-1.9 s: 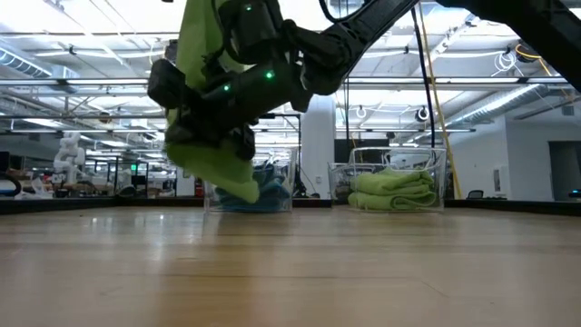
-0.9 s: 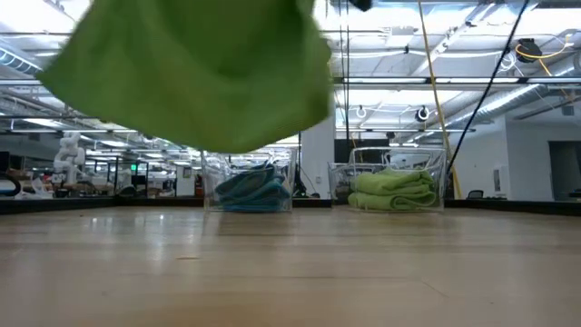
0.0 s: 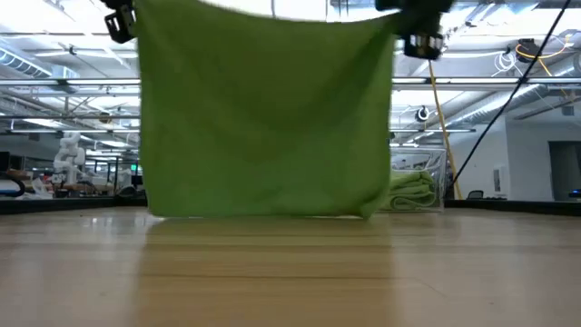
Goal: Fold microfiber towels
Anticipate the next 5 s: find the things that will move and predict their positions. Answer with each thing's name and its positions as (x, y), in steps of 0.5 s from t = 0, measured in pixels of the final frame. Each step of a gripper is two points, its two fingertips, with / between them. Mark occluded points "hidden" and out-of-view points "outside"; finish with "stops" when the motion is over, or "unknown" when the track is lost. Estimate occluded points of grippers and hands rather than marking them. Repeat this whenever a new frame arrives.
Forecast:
green microfiber towel: (266, 114) (263, 116) (261, 126) (259, 136) (290, 147) (322, 157) (340, 175) (340, 203) (340, 231) (332, 238) (322, 240)
robot's left gripper: outside (160, 11)/(159, 11) outside (92, 61)/(92, 60) (27, 53)/(26, 51) (32, 110)/(31, 108) (20, 157)/(17, 154) outside (92, 100)/(68, 54) (240, 157)/(235, 137) (231, 260)/(223, 251)
robot's right gripper: (394, 36)/(394, 36) (395, 56)/(395, 56) (388, 28)/(388, 28) (437, 57)/(437, 57) outside (553, 52)/(553, 52) outside (485, 132)/(545, 168) (549, 178)/outside (508, 206)/outside (435, 200)/(483, 241)

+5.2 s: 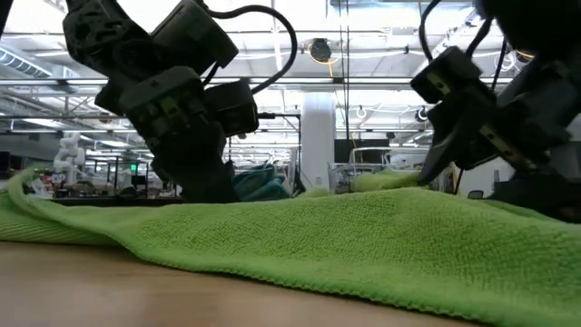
green microfiber towel: (318, 241) (304, 235) (288, 234) (277, 238) (277, 238) (277, 238) (276, 239) stops
robot's left gripper: (224, 260)/(219, 254) (201, 263)/(199, 259) (170, 202)/(173, 198) (161, 134)/(154, 120) outside outside outside outside outside outside outside
robot's right gripper: (418, 197)/(459, 236) (366, 138)/(387, 169) (379, 114)/(398, 143) (488, 49)/(466, 101) outside outside/(535, 172) outside/(555, 257) outside/(579, 290) (571, 285)/(569, 285) stops

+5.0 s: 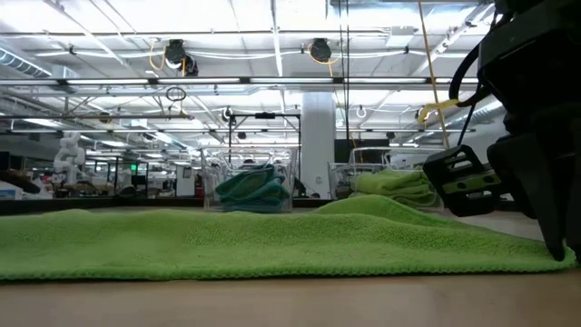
green microfiber towel: (272, 241) (269, 239) (275, 160) (284, 137) (283, 161) (279, 192) (277, 216) (275, 223) (271, 221) (271, 225) (271, 227)
robot's left gripper: outside outside outside outside (3, 125)/(2, 125) (36, 174)/(35, 173) (30, 203)/(30, 203) (34, 185)/(34, 184) (44, 194)/(44, 194) (64, 191)/(64, 191) outside
robot's right gripper: (570, 283)/(568, 283) outside outside outside (447, 134)/(446, 134) (415, 150)/(415, 150) (428, 174)/(428, 174) (421, 171)/(421, 171) (411, 175)/(411, 175) (404, 173)/(405, 179) (396, 122)/(401, 143)

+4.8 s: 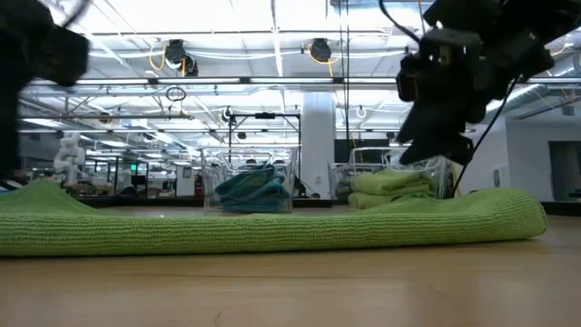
green microfiber towel: (271, 227) (271, 227) (273, 227) (304, 226) (359, 223) (359, 223) (359, 223) (363, 223) (343, 218) (323, 213) (309, 210)
robot's left gripper: outside/(9, 176) (1, 163)/(35, 137) (24, 268)/(34, 262) (74, 265)/(79, 263) (186, 211)/(188, 210) (129, 196)/(162, 185) (118, 227)/(153, 213) (154, 222)/(155, 222) (109, 192)/(109, 192) (151, 159)/(151, 159) (169, 143)/(168, 143)
robot's right gripper: (398, 146)/(402, 163) (394, 109)/(398, 132) (401, 156)/(401, 161) (502, 226)/(502, 227) (496, 197)/(496, 197) (473, 144)/(473, 144) (473, 147)/(473, 147) (419, 136)/(419, 136) (292, 91)/(294, 96) (221, 100)/(234, 121) (231, 89)/(230, 105)

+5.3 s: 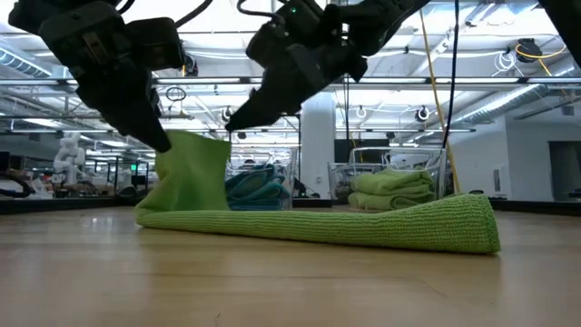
green microfiber towel: (307, 208) (308, 207) (308, 207) (318, 193) (329, 180) (327, 174) (322, 170) (317, 166) (316, 166) (305, 161) (320, 120)
robot's left gripper: (170, 151)/(170, 151) (174, 148)/(174, 148) (171, 149)/(171, 149) (168, 152)/(168, 152) (197, 86)/(197, 86) (246, 76)/(246, 76) (248, 80)/(248, 80) (250, 86)/(250, 86) (243, 89)/(243, 89) (242, 70)/(242, 70) outside
robot's right gripper: (234, 119)/(229, 127) (227, 132)/(220, 135) (232, 150)/(225, 151) (232, 161)/(231, 161) (296, 101)/(296, 101) (331, 83)/(331, 83) (355, 104)/(355, 104) (368, 120)/(368, 120) (366, 127)/(366, 128) (337, 107)/(337, 107) outside

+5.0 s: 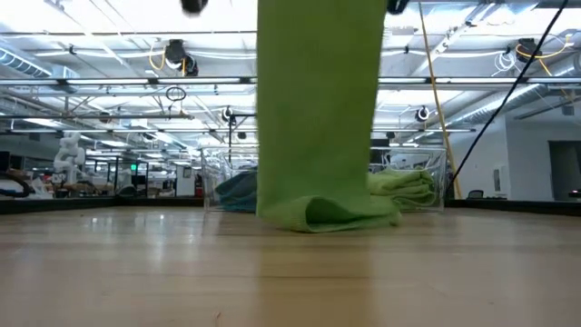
green microfiber towel: (320, 120) (345, 177) (336, 186) (322, 189) (320, 175) (318, 164) (318, 168) (319, 172) (318, 176) (311, 177) (305, 179)
robot's left gripper: outside outside (253, 46)/(253, 45) (256, 84)/(256, 84) (267, 72)/(267, 72) (244, 99)/(244, 98) (256, 105)/(256, 105) (253, 107)/(253, 106) (245, 141)/(245, 141) (248, 117)/(248, 117) (230, 134)/(230, 134)
robot's right gripper: outside outside (369, 72)/(369, 72) (353, 116)/(353, 116) (367, 93)/(367, 93) (365, 89)/(365, 89) (365, 111)/(365, 111) (366, 110)/(366, 110) (380, 125)/(380, 125) (372, 126)/(372, 126) (382, 123)/(382, 125)

